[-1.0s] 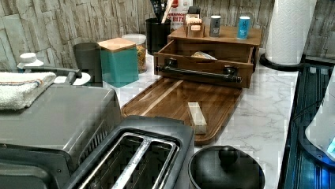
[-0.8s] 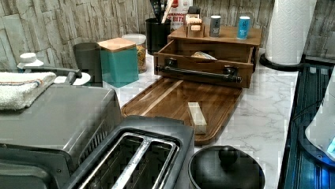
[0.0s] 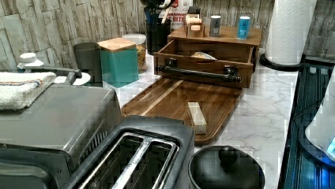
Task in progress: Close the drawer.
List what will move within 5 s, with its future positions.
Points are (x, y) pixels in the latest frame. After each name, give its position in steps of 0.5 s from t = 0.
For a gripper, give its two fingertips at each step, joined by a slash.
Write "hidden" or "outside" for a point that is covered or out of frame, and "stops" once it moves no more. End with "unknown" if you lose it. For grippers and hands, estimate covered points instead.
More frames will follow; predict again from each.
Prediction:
wooden drawer with metal handle: (205, 63) (205, 63) (205, 63) (205, 63) (205, 62) (207, 59) (210, 55) (213, 51) stops
black robot gripper: (150, 31)/(152, 29) (162, 57)/(164, 55) (180, 78)/(182, 75) (189, 86)/(190, 83) (195, 84)/(196, 82) (198, 78)/(200, 75) (202, 71)/(203, 69) (206, 65)/(207, 63) stops

